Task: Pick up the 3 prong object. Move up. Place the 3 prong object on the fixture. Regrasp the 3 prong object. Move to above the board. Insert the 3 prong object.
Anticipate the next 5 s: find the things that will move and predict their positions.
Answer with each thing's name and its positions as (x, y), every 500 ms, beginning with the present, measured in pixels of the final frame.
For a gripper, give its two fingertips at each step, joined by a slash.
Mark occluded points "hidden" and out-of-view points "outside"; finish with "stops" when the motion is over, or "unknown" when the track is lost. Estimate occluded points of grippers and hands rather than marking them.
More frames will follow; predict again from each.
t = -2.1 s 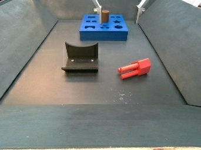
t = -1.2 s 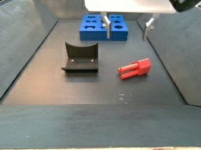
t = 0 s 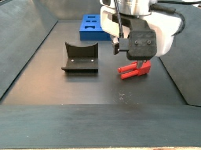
red three-prong object: (136, 68) (136, 68) (136, 68) (136, 68) (136, 68) (135, 68) (136, 67) (136, 63) (136, 58) (138, 49) (141, 37)
gripper: (117, 55)/(137, 66) (122, 60)/(137, 74) (123, 64)/(135, 79) (123, 65)/(135, 80) (122, 67)/(133, 81) (125, 70)/(129, 76) (125, 68)/(130, 74) (125, 67)/(129, 74) (125, 59)/(130, 65) (126, 48)/(131, 55) (128, 37)/(134, 43)

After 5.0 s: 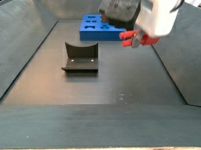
red three-prong object: (141, 37) (145, 19) (132, 11) (114, 5) (98, 2) (88, 10) (82, 10) (80, 20) (80, 37) hidden (79, 52)
gripper: (128, 37)/(134, 43) (131, 22)/(138, 28) (112, 5)/(121, 9) outside/(109, 3) (87, 0)/(100, 2) (80, 19)/(93, 20) (75, 19)/(88, 19) (75, 31)/(87, 30) (75, 49)/(86, 49) (71, 60)/(90, 60) (66, 50)/(90, 50)

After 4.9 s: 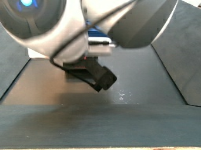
gripper: (67, 53)/(91, 53) (64, 37)/(90, 37) (63, 16)/(90, 15) (66, 5)/(92, 3) (66, 6)/(92, 4) (65, 6)/(93, 4) (66, 5)/(94, 4) (65, 4)/(94, 2) (67, 12)/(95, 10) (70, 32)/(95, 30) (72, 47)/(95, 45)

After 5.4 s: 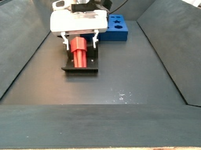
red three-prong object: (79, 52) (78, 48) (69, 32) (56, 13) (44, 3) hidden hidden hidden hidden hidden (112, 1)
gripper: (71, 51)/(94, 49) (76, 49)/(86, 48) (62, 30)/(74, 29) (48, 6)/(62, 6) outside outside outside outside outside outside outside

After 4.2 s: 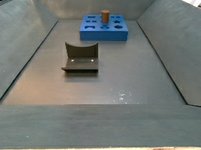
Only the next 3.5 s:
red three-prong object: hidden hidden (112, 1) (109, 5) (107, 9) (104, 14) (107, 17) (106, 22)
gripper: outside outside outside outside/(111, 0) (106, 3)/(109, 6) (103, 10)/(106, 12) (106, 13)/(110, 16) (105, 19)/(109, 21)

